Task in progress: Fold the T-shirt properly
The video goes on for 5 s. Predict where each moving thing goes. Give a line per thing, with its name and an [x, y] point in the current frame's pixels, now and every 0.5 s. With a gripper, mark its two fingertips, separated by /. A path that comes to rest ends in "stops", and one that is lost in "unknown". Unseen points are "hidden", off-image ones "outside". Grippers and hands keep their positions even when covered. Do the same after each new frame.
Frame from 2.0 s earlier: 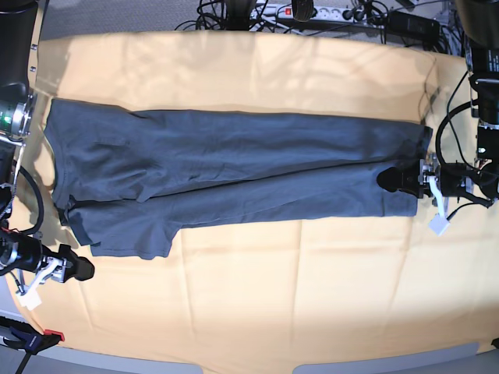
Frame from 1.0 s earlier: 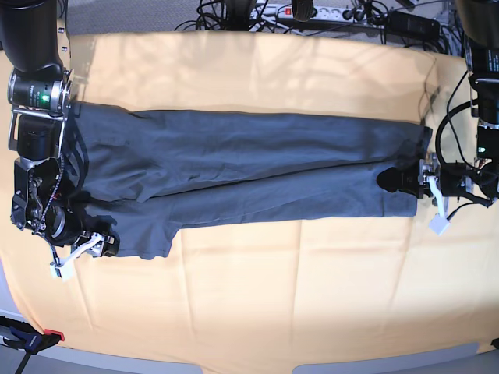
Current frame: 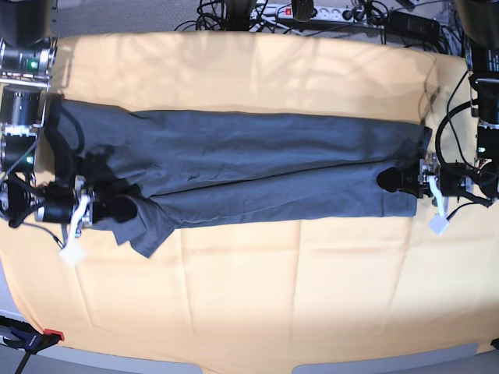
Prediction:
dark blue T-shirt: [232, 168] [235, 167] [237, 165] [237, 165] [237, 165] [237, 165] [237, 165] [237, 165] [238, 165] [256, 161] [272, 161]
robot's left gripper: [389, 184]/[379, 183] [389, 184]/[379, 183] [409, 183]/[398, 182] [449, 197]/[437, 197] [477, 206]/[468, 210] [419, 194]/[408, 200] [393, 186]/[385, 191] [400, 176]/[393, 180] [391, 175]/[390, 176] [445, 175]/[443, 175] [442, 180]/[441, 181]
robot's right gripper: [137, 217]/[136, 218] [121, 168]/[120, 168] [114, 164]/[97, 176] [92, 206]/[87, 211] [122, 163]/[121, 163] [120, 161]/[120, 162] [120, 165]/[119, 165] [120, 176]/[119, 176] [122, 177]/[121, 177] [135, 195]/[121, 201] [160, 188]/[145, 193]

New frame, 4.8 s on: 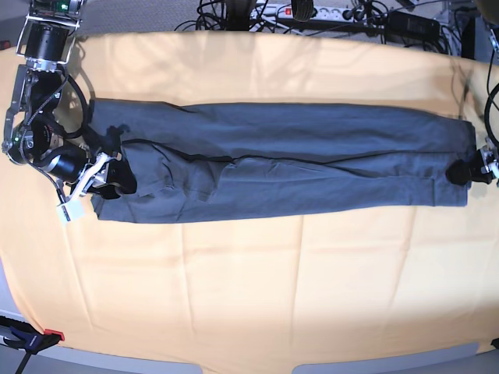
dark blue T-shirt: [274, 161] [268, 161] [253, 162] [238, 163] [227, 164] [222, 163] stops
robot's left gripper: [451, 179]/[450, 180] [431, 186]/[430, 187] [397, 208]/[396, 209] [346, 216]/[345, 216] [293, 222]/[293, 223] [262, 206]/[258, 210] [260, 223]/[255, 226] [298, 244]/[289, 240] [322, 229]/[321, 228] [313, 206]/[313, 206] [295, 197]/[295, 196]
robot's right gripper: [139, 192]/[125, 198] [174, 188]/[160, 193] [171, 190]/[156, 195] stops

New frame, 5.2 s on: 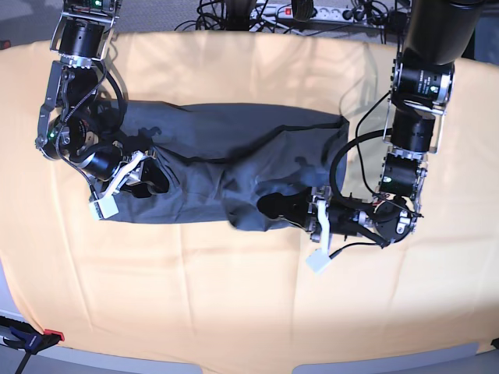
dark blue T-shirt: [221, 164] [221, 164] [218, 163] [218, 163] [212, 166] [202, 172] [192, 178] [234, 175] [245, 176] [267, 176] [276, 174]
robot's left gripper: [261, 208]/[261, 208] [280, 216]/[280, 216] [284, 177]/[284, 177] [287, 189]/[287, 189] [299, 188]/[298, 188] [351, 238]/[349, 236] [364, 200]/[362, 199] [362, 198]/[361, 197] [362, 198]/[360, 197] [360, 201]/[358, 199] [390, 203]/[388, 202]
robot's right gripper: [171, 192]/[156, 197] [175, 195]/[161, 200] [106, 219]/[89, 223] [113, 166]/[93, 164] [161, 158]/[150, 161] [132, 178]/[129, 179] [131, 192]/[128, 194] [233, 178]/[230, 182] [284, 194]/[281, 197] [347, 162]/[332, 195] [315, 192]/[298, 223]

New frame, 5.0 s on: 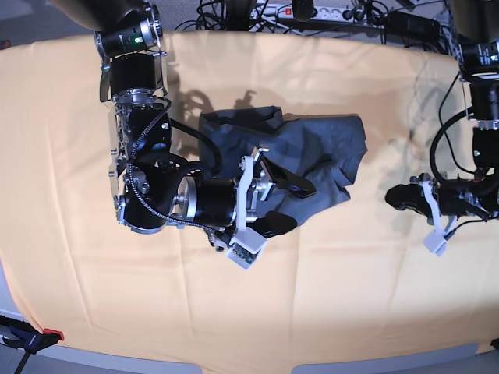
dark blue T-shirt: [276, 174] [277, 174] [281, 175] [282, 176] [282, 176] [281, 177] [281, 185] [280, 199] [273, 199] [269, 192] [268, 192]
robot's left gripper: [390, 203]/[388, 202] [417, 203]/[415, 202] [417, 203]/[415, 202] [364, 222]/[364, 222] [271, 141]/[270, 141] [264, 109]/[264, 109] [280, 135]/[280, 135] [311, 183]/[311, 183] [318, 207]/[318, 207] [353, 193]/[353, 193] [370, 175]/[370, 174]
robot's right gripper: [315, 192]/[298, 223] [309, 179]/[308, 180] [297, 252]/[296, 253] [233, 265]/[232, 266] [231, 252]/[230, 253] [246, 229]/[245, 230] [223, 209]/[222, 210] [226, 160]/[225, 161] [259, 134]/[258, 135] [215, 163]/[215, 164] [215, 169]/[215, 169]

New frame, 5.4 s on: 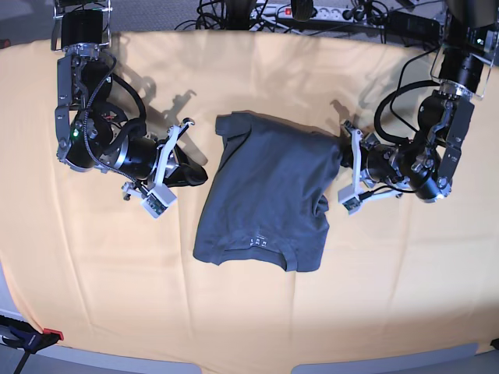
robot's left gripper: [334, 151]/[334, 150] [317, 138]/[317, 138] [334, 137]/[334, 136] [362, 170]/[362, 170] [367, 168]/[367, 168] [370, 168]/[370, 168] [381, 167]/[381, 167] [425, 204]/[424, 203] [449, 133]/[449, 133] [431, 44]/[431, 44] outside
robot's right gripper: [210, 180]/[209, 181] [210, 180]/[209, 181] [228, 173]/[227, 174] [239, 134]/[238, 135] [214, 132]/[214, 133] [194, 141]/[193, 142] [182, 181]/[181, 182] [129, 117]/[128, 118] [127, 42]/[126, 43] outside outside

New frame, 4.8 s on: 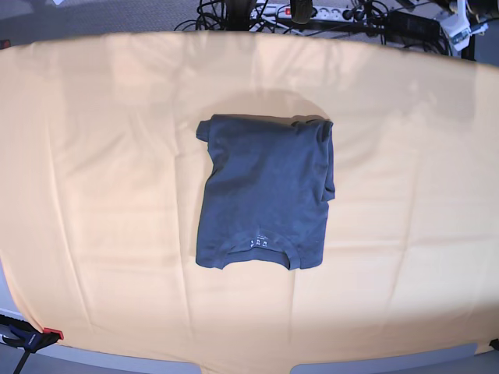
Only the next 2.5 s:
robot's left gripper: outside outside outside outside outside [315, 18]/[315, 18]
robot's right gripper: outside outside outside outside outside [168, 9]/[167, 9]

